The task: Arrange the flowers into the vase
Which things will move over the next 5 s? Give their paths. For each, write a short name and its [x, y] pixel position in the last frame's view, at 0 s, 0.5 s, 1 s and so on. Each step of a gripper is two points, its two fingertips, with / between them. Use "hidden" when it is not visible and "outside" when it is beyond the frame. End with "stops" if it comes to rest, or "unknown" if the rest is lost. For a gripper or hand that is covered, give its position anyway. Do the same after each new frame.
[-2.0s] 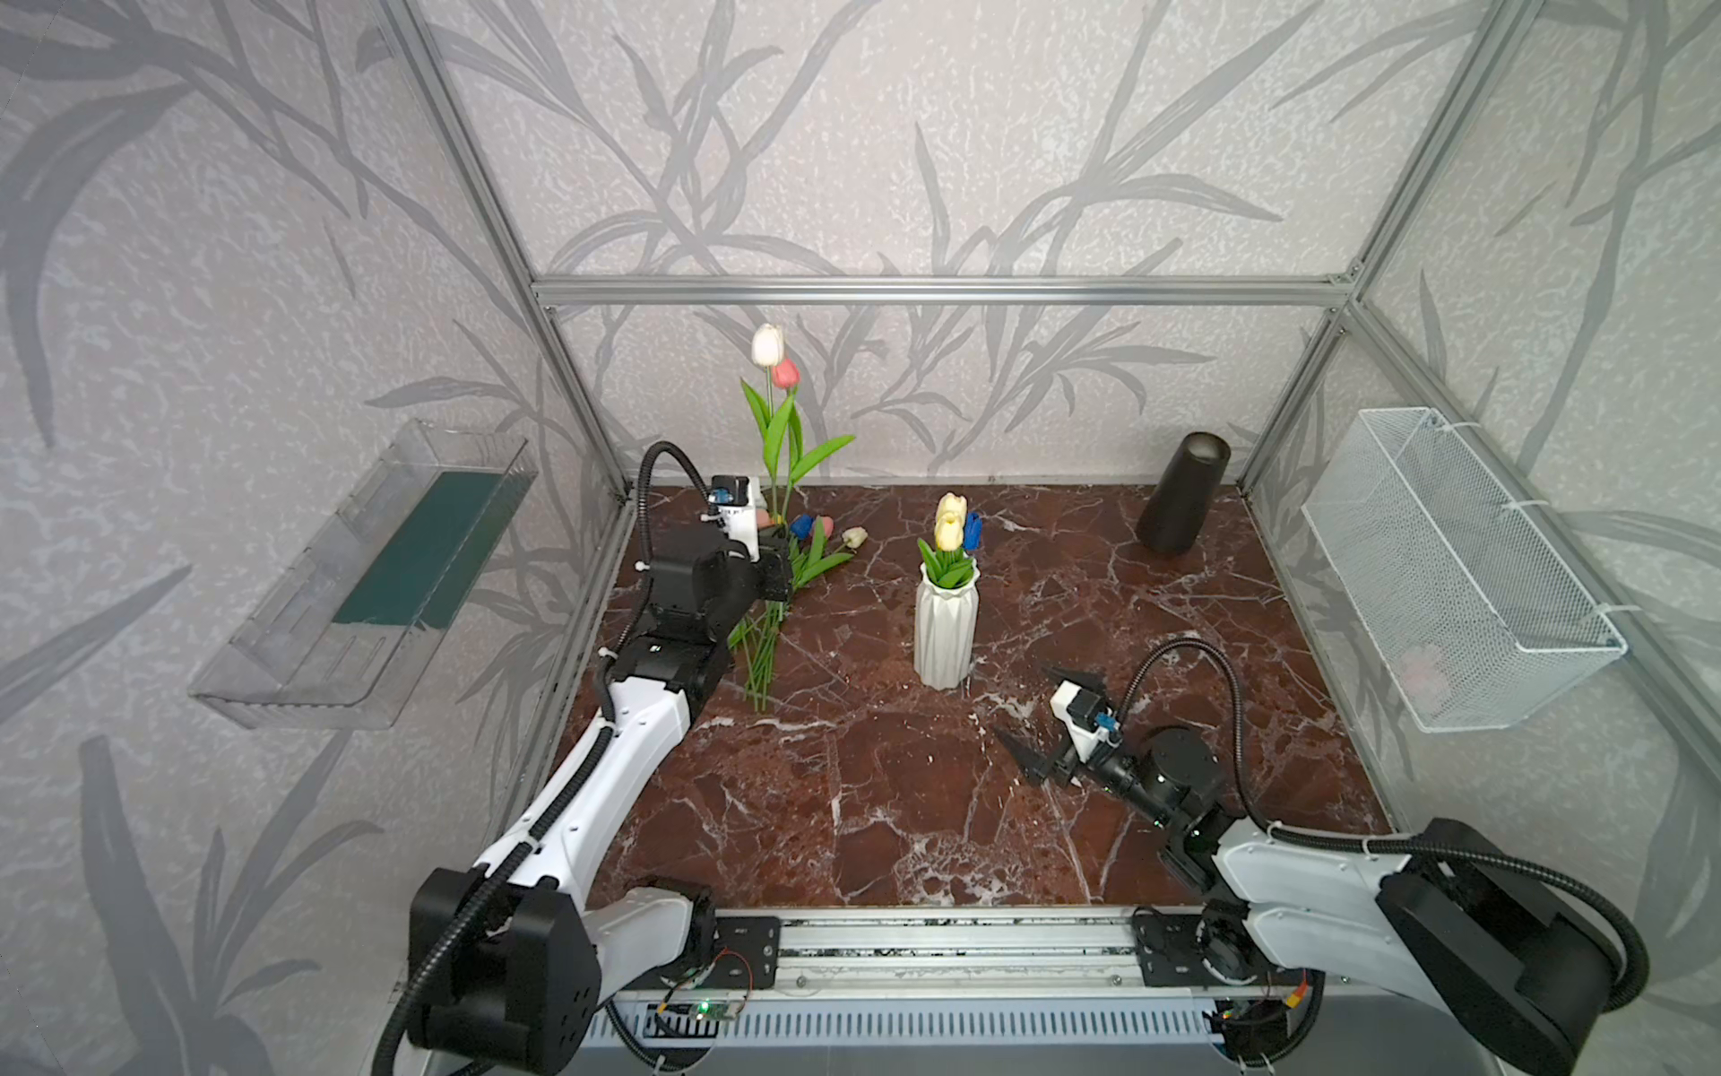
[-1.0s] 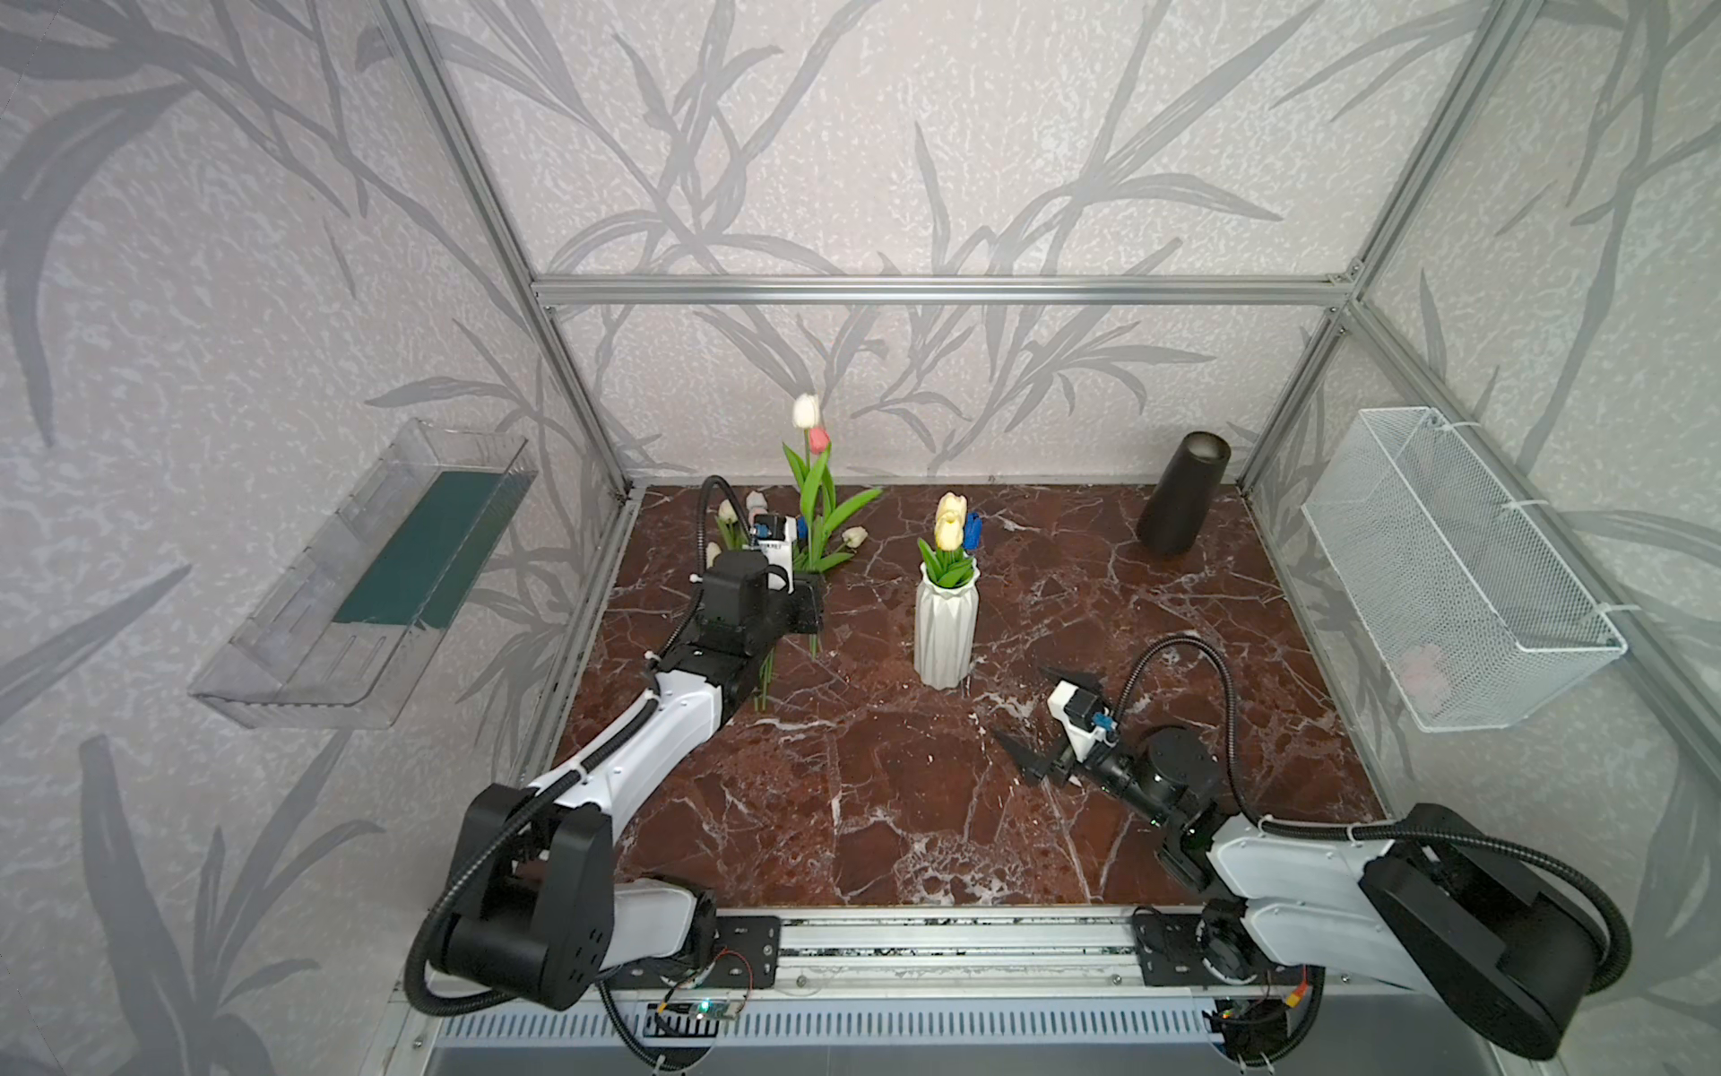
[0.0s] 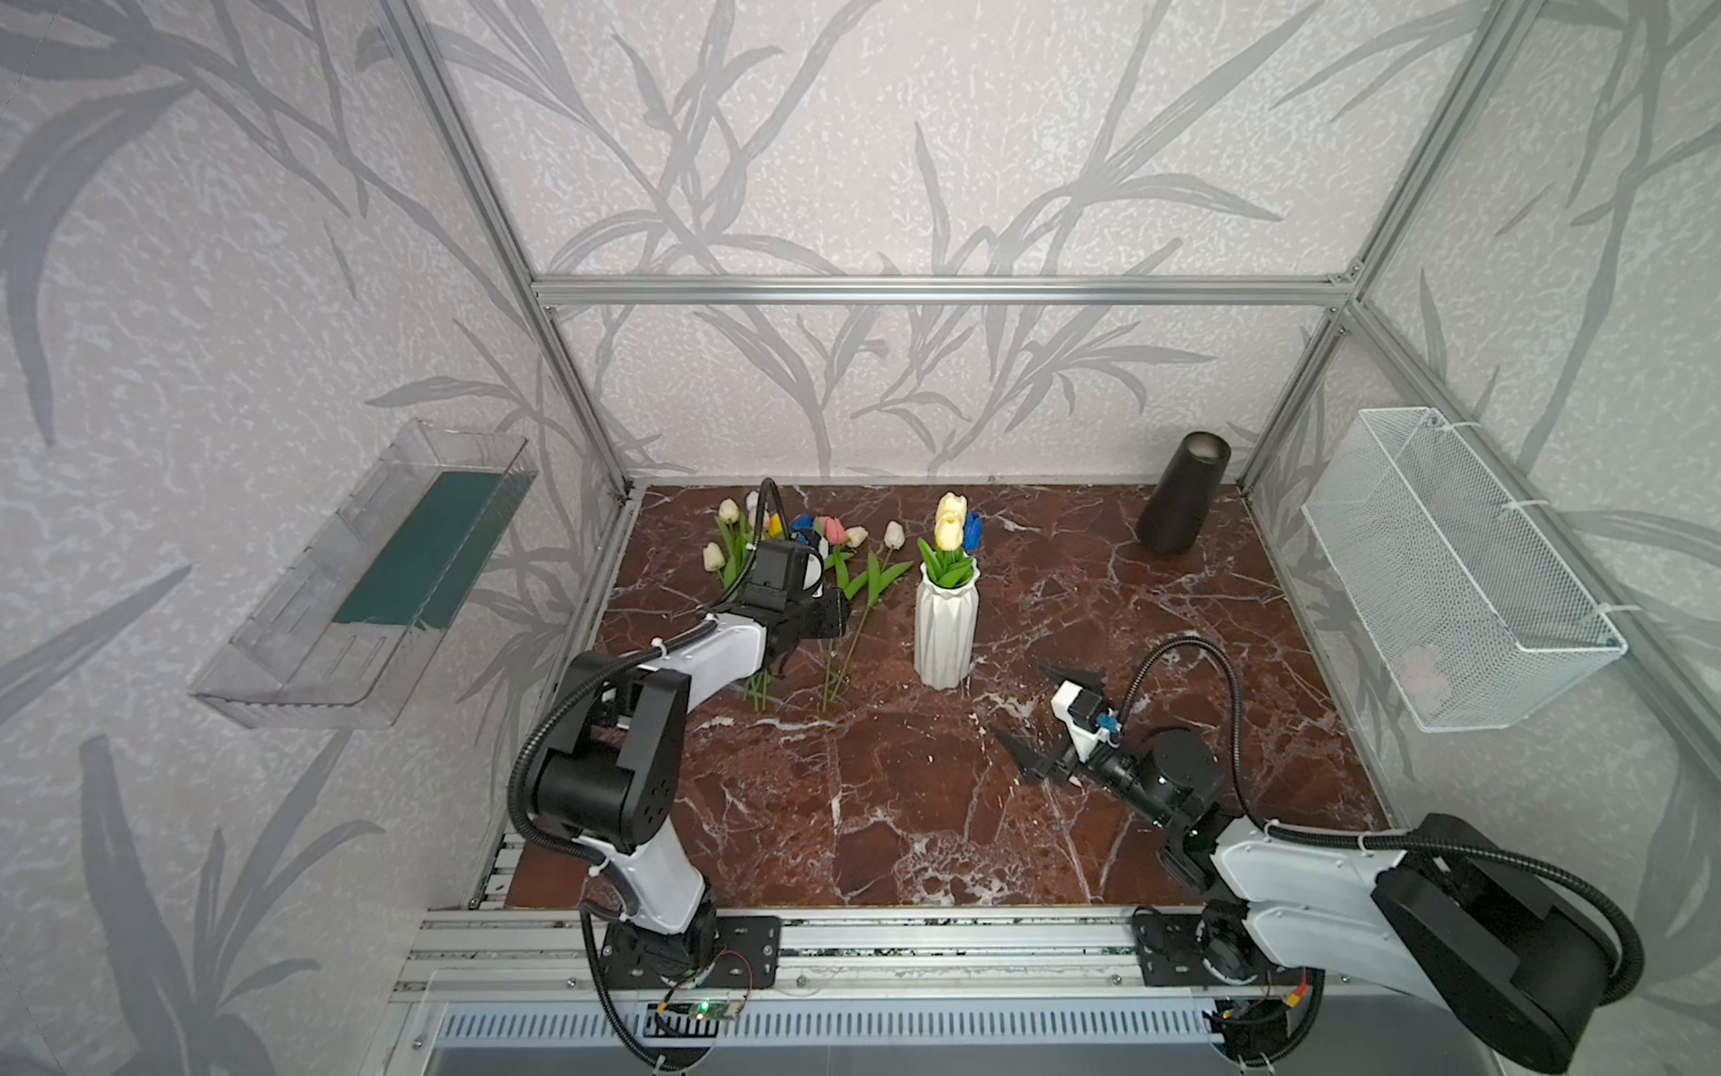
pink tulip: [831, 586] [826, 586] [831, 552] [840, 500] [920, 450] [940, 425] [943, 434] [937, 461] [930, 460] [940, 453] [946, 438]
robot's left gripper: [832, 607]/[853, 607] [831, 627]/[847, 626] [832, 615]/[832, 615] [832, 550]/[833, 550] [918, 506]/[918, 506] [938, 484]/[938, 484] [937, 490]/[937, 490] [933, 518]/[933, 518] [924, 512]/[924, 512] [927, 504]/[927, 504] [935, 489]/[935, 489]

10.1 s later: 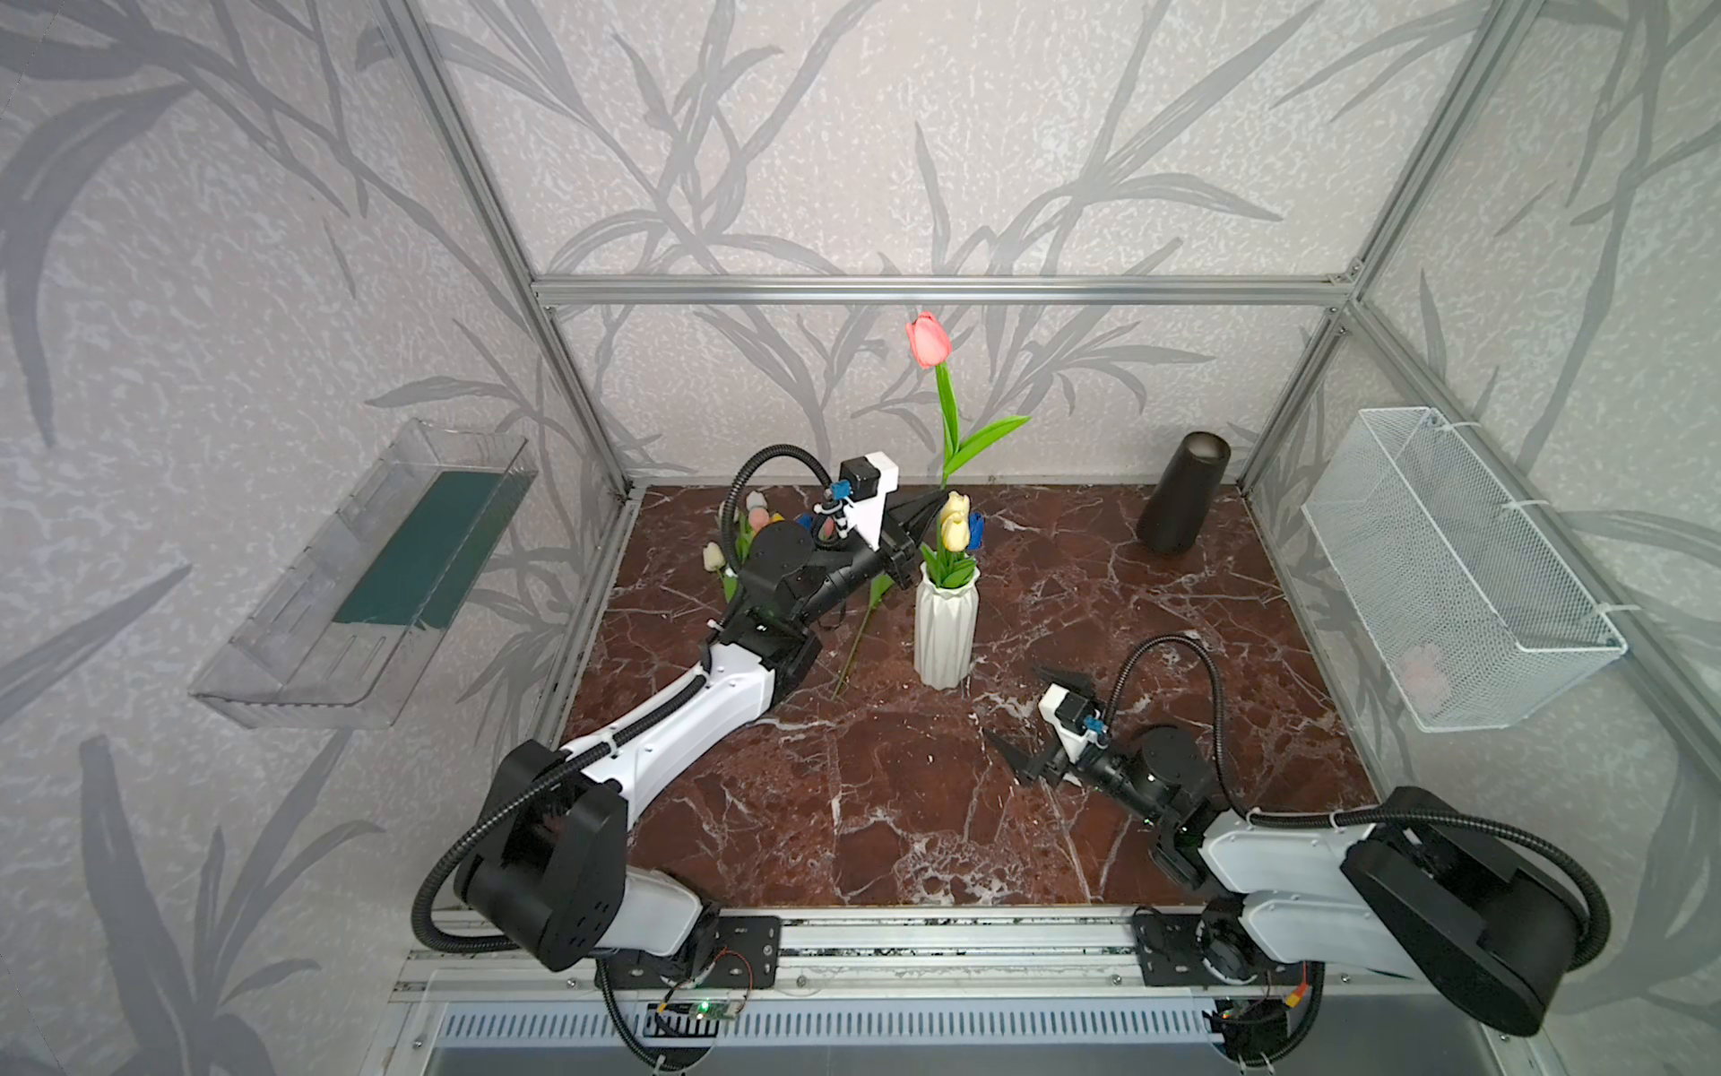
pink tulip: [952, 433] [936, 430] [945, 426] [955, 429] [959, 439] [955, 461] [936, 513] [925, 541] stops
robot's left gripper: [946, 494]/[946, 495] [936, 495]/[936, 495] [940, 488]/[940, 488] [947, 484]/[947, 484] [951, 488]/[952, 488] [944, 518]/[944, 518] [927, 537]/[937, 546] [879, 543]/[903, 560] [827, 588]/[859, 596] [853, 603]/[882, 610] [862, 618]/[866, 619]

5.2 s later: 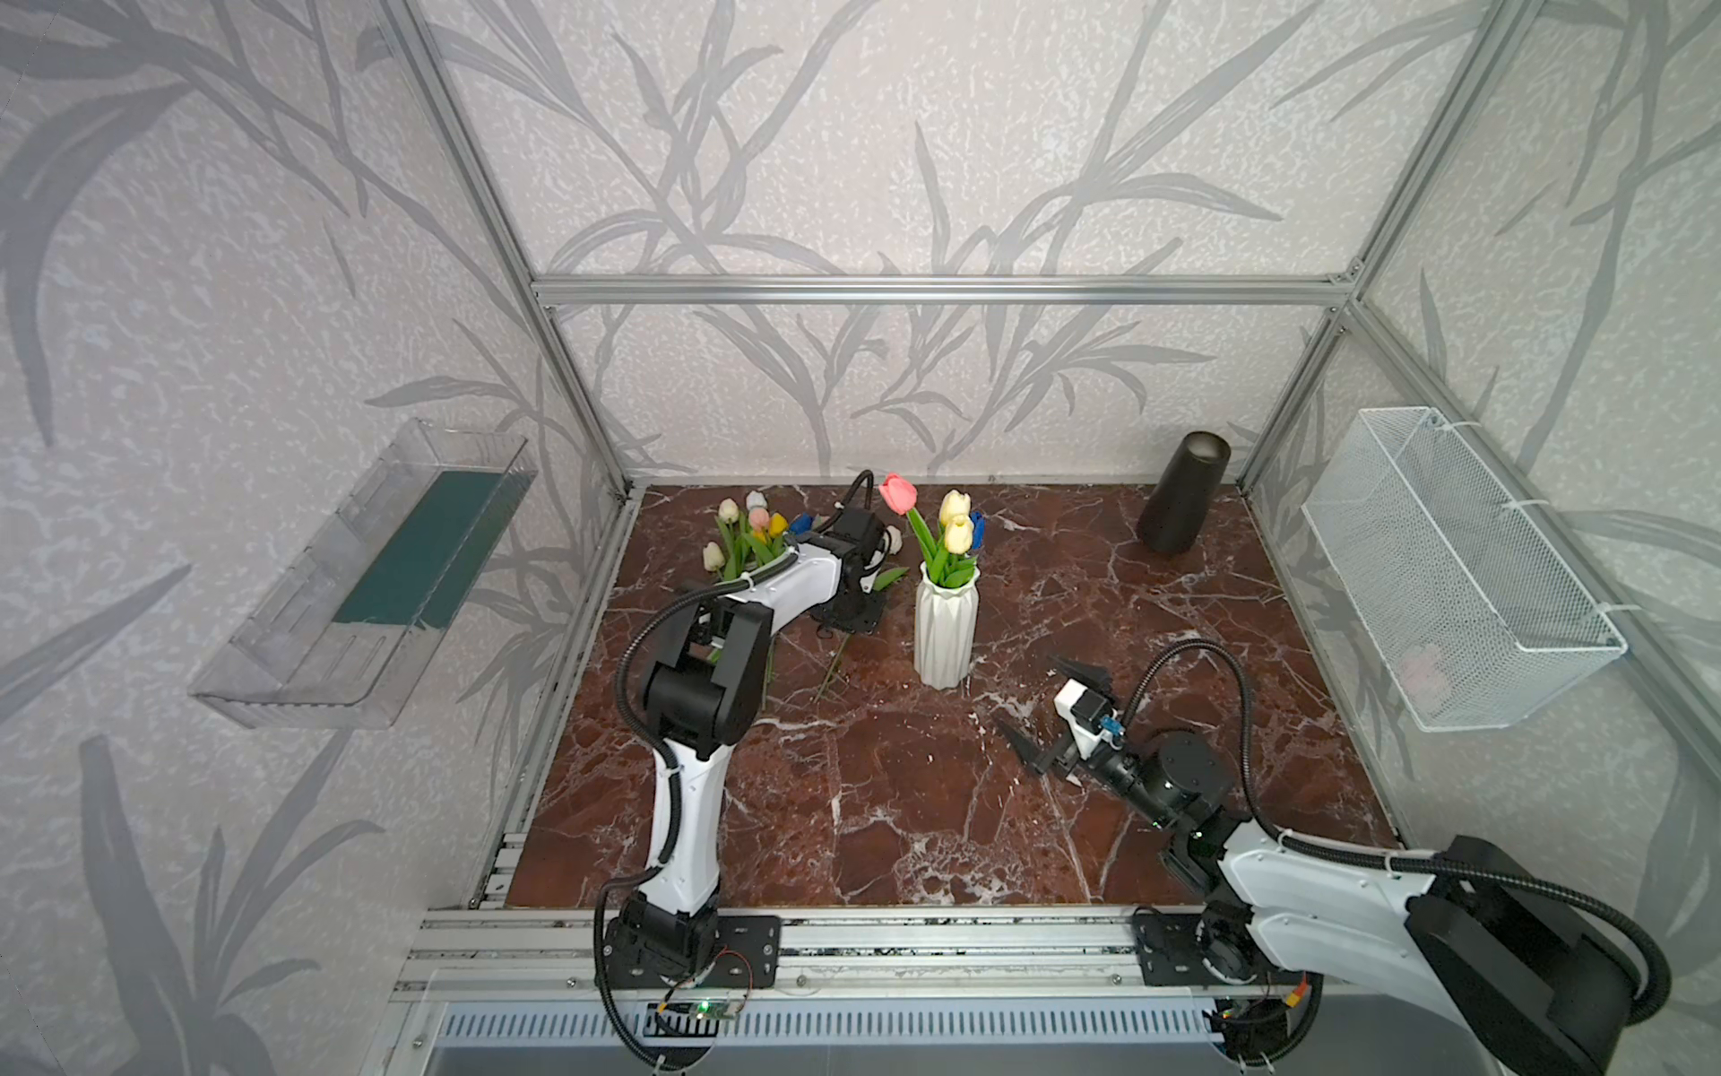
white tulip: [869, 597] [813, 520] [894, 472] [976, 454] [977, 446] [979, 451] [976, 472] [965, 509] [941, 557] stops
robot's left gripper: [857, 622]/[857, 622] [789, 560]/[789, 560] [923, 521]/[923, 521] [980, 506]/[980, 506] [975, 492]/[975, 492] [967, 497]/[967, 497] [965, 510]/[965, 510] [950, 521]/[973, 543] [929, 517]/[959, 547] [916, 518]/[942, 541] [805, 496]/[842, 507]

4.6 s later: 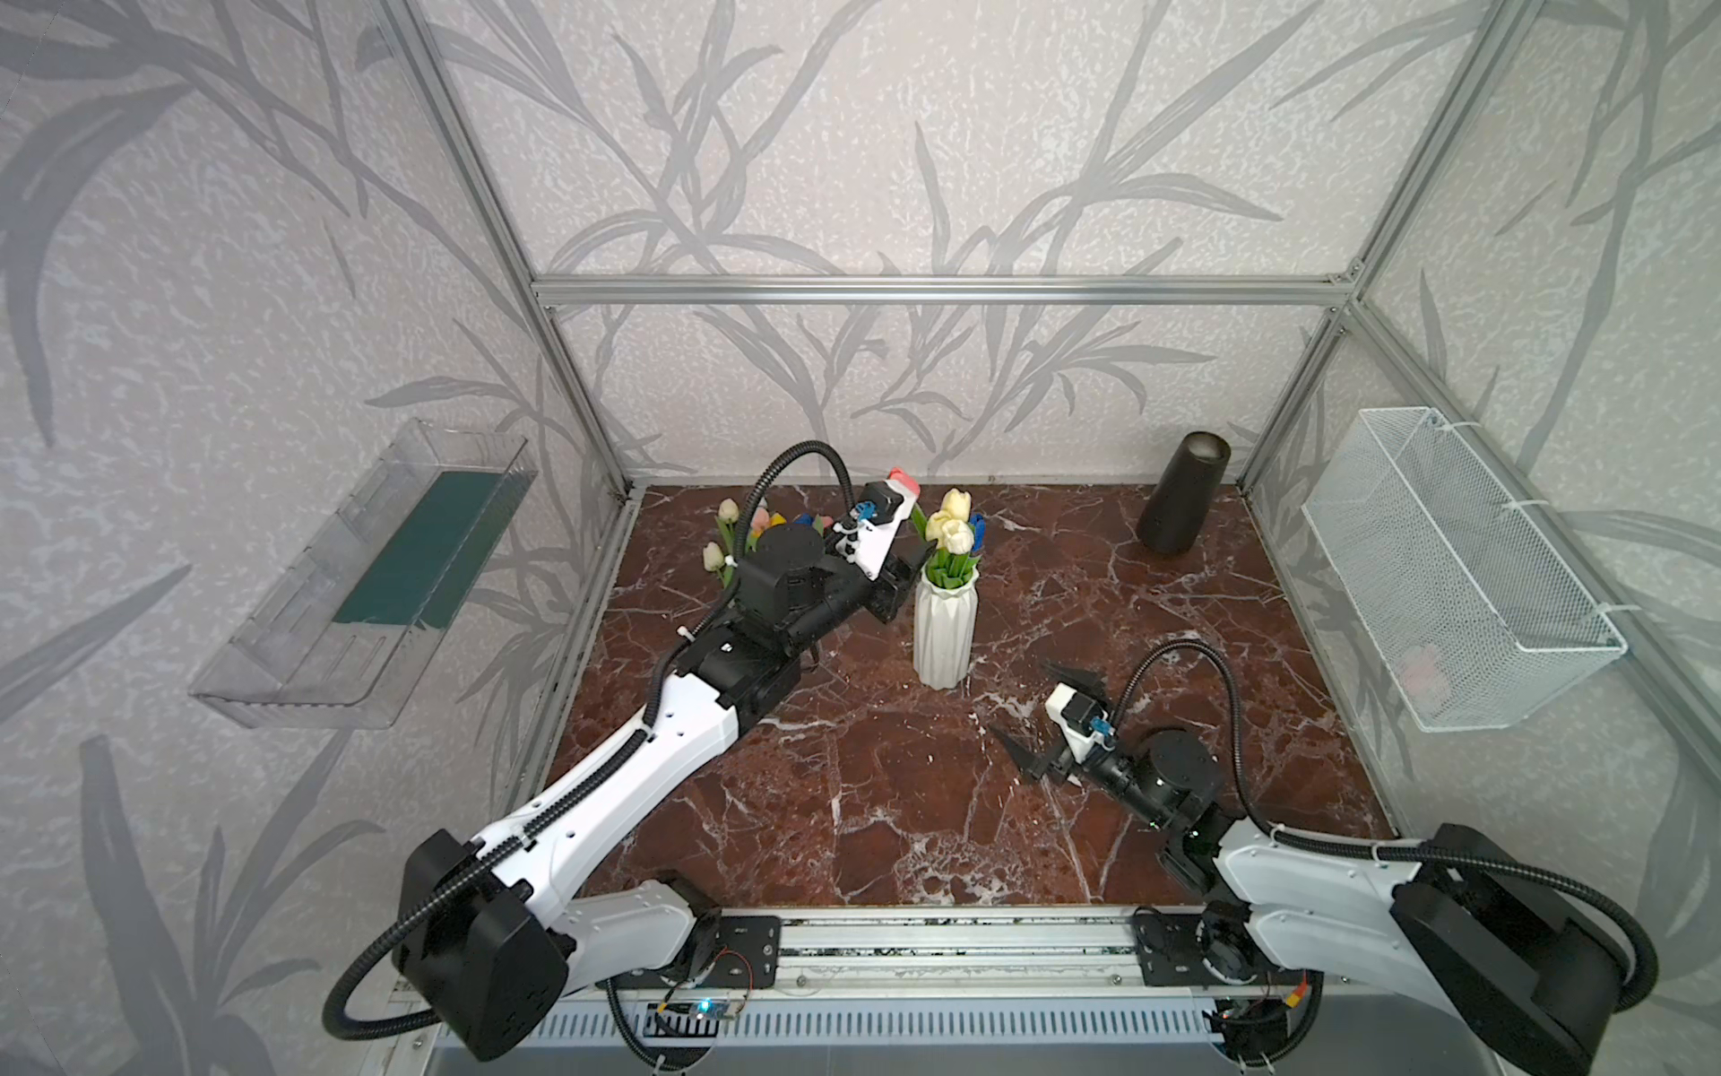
blue tulip: [785, 586] [785, 586] [785, 586] [785, 586] [785, 586] [795, 565] [823, 523] [868, 476] [921, 462] [926, 463] [929, 475]
robot's left gripper: [908, 519]/[934, 541] [757, 501]/[794, 503] [730, 596]/[747, 593] [771, 612]/[783, 612] [778, 611]/[780, 611] [792, 587]/[792, 587] [819, 543]/[819, 543] [884, 516]/[884, 516] [928, 502]/[928, 502] [931, 504]/[931, 504] [930, 517]/[930, 517]

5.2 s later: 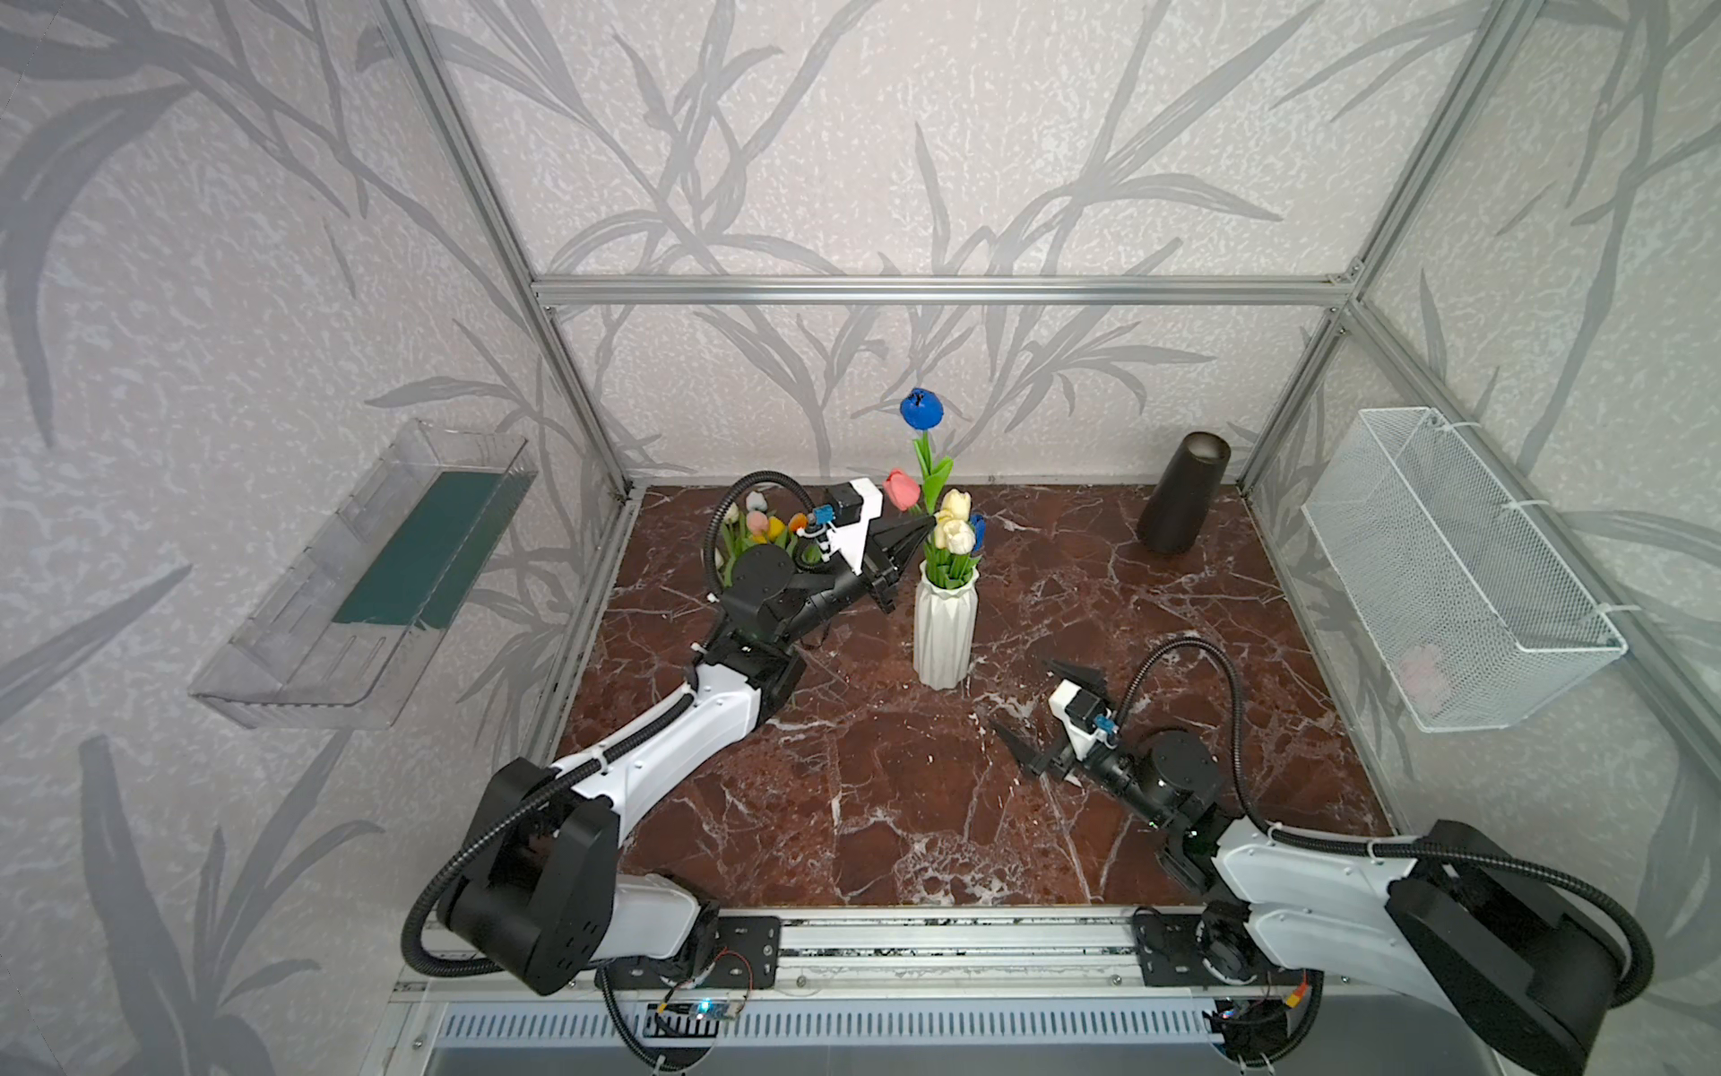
pink tulip: [925, 538] [925, 538] [925, 535] [928, 533] [928, 533] [914, 536] [906, 536] [902, 533] [898, 530] [898, 530] [907, 491]
white tulip: [949, 570] [949, 570] [949, 570] [949, 570] [949, 570] [942, 566] [935, 561] [930, 555] [925, 549] [925, 549] [932, 508]
blue tulip: [930, 479] [941, 484] [933, 522] [930, 557] [930, 557] [921, 559] [915, 556] [912, 551] [909, 546] [909, 546] [915, 507]
white ribbed vase: [944, 627] [944, 627] [944, 627] [944, 627] [944, 627] [934, 625] [928, 620] [924, 614] [920, 608] [920, 608] [924, 571]
robot's left gripper: [933, 520]/[933, 520] [942, 528]/[942, 528] [938, 560]/[938, 560] [917, 560]/[934, 576] [864, 592]/[908, 630] [836, 611]/[885, 644] [828, 604]/[880, 635] stops
robot's right gripper: [991, 718]/[1038, 661] [991, 718]/[1038, 661] [990, 720]/[1036, 663] [989, 721]/[1035, 664] [973, 663]/[1021, 612] [922, 641]/[961, 594] [929, 612]/[942, 595] [936, 588]/[946, 575] [928, 621]/[963, 572] [894, 598]/[929, 553] [901, 567]/[928, 532]

